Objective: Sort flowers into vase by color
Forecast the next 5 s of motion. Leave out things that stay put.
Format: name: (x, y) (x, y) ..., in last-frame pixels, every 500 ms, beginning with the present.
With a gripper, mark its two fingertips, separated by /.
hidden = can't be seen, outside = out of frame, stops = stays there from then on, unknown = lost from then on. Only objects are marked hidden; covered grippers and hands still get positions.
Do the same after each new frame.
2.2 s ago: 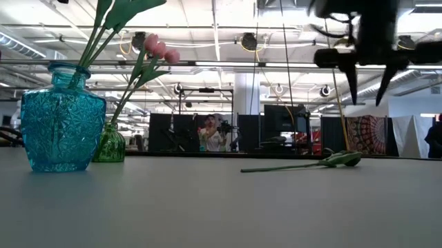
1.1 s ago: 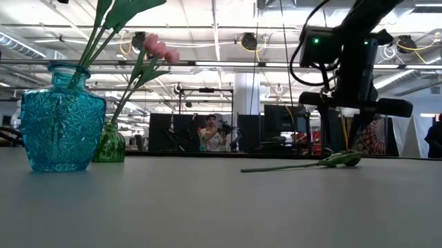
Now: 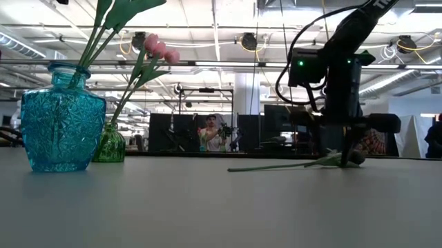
dark tulip with green stem: (307, 164) (316, 164) (309, 152) (272, 96) (246, 58) (227, 29) (210, 4) hidden hidden (173, 1) (177, 2)
robot's right gripper: (324, 163)/(342, 167) (333, 165)/(334, 165) (316, 151)/(316, 151) (274, 101)/(275, 101) (248, 44)/(248, 44) outside outside outside outside outside outside

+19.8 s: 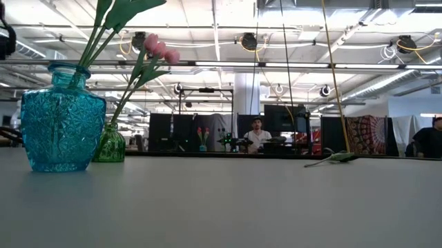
robot's right gripper: outside outside outside outside/(240, 6) (272, 21)/(277, 23) outside (328, 6)/(331, 10) (323, 52)/(330, 56) (313, 63)/(321, 68) (314, 93)/(325, 99) (329, 116)/(342, 122)

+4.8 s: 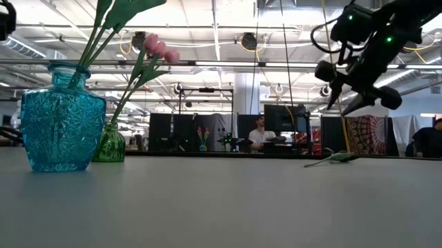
dark tulip with green stem: (334, 158) (334, 158) (334, 158) (333, 158) (331, 159) (329, 159) (327, 159) (322, 153) (318, 137) (311, 117) (292, 94)
robot's left gripper: outside outside outside outside outside outside outside outside (89, 1)/outside (52, 15)/(21, 2) outside
robot's right gripper: (328, 109)/(340, 114) (341, 126)/(355, 131) (335, 143)/(349, 148) (327, 155)/(341, 160) (321, 155)/(334, 160) (322, 155)/(333, 160) (327, 157)/(327, 158) (318, 149)/(318, 149) (312, 129)/(312, 129) (306, 111)/(306, 111) (285, 85)/(285, 85)

